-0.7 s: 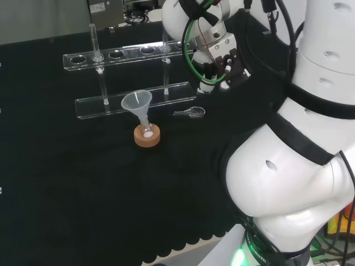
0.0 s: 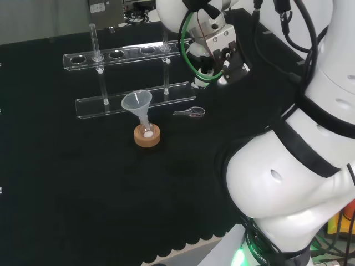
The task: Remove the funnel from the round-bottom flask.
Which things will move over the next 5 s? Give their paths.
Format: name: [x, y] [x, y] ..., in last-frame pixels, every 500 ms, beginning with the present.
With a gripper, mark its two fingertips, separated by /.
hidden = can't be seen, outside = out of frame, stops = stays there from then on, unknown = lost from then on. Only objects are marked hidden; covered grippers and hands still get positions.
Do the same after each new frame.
robot gripper: [196, 90]/[192, 72] [176, 94]/[173, 74] [157, 97]/[155, 76] [141, 100]/[140, 78] [133, 105]/[131, 84] [128, 112]/[125, 91] [130, 116]/[125, 94] [132, 120]/[125, 98] [134, 122]/[128, 101] [136, 124]/[131, 105] [140, 124]/[137, 110]

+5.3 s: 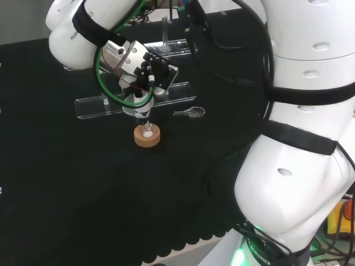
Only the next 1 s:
translucent plastic funnel: [139, 109] [139, 101] [145, 85]
robot gripper: [142, 122]/[139, 111] [141, 115]/[139, 104] [144, 100]/[143, 90]

